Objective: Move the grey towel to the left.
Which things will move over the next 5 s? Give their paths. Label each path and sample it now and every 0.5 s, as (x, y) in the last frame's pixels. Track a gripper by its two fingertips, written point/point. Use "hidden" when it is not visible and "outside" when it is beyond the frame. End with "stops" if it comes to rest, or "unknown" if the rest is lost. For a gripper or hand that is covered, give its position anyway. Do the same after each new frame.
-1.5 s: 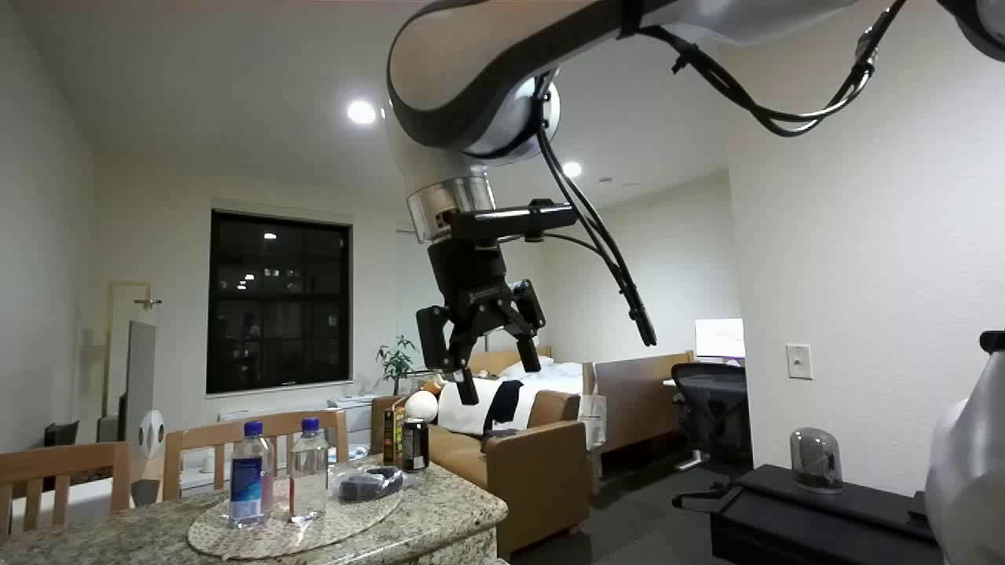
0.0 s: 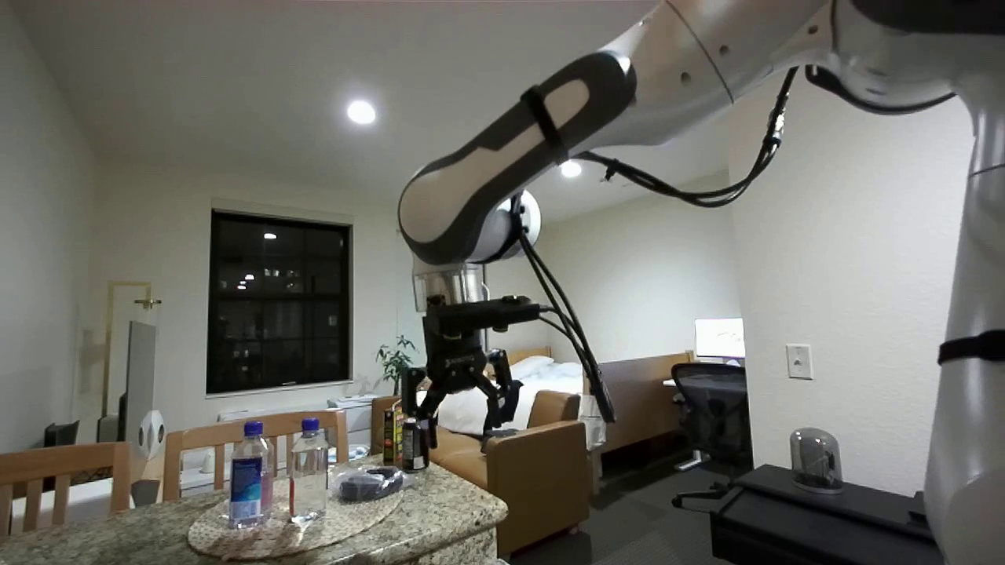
gripper: (494, 427)/(436, 446) (503, 480)/(447, 501) (502, 481)/(446, 502) (503, 486)/(449, 509) (509, 531)/(462, 563) (489, 552)/outside (491, 560)/outside outside outside outside outside

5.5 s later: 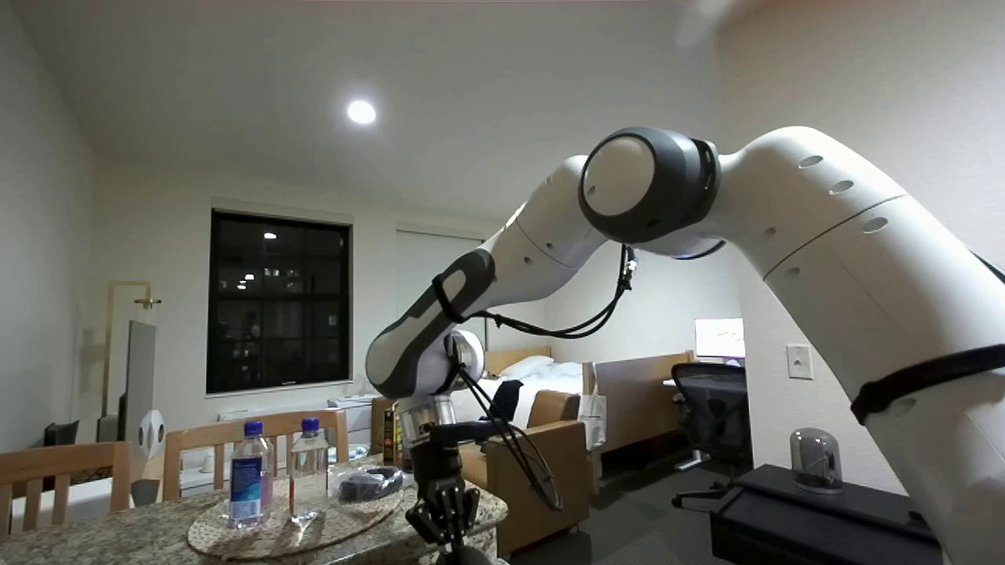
grey towel: (463, 559) (432, 557) hidden hidden hidden hidden hidden hidden hidden hidden hidden

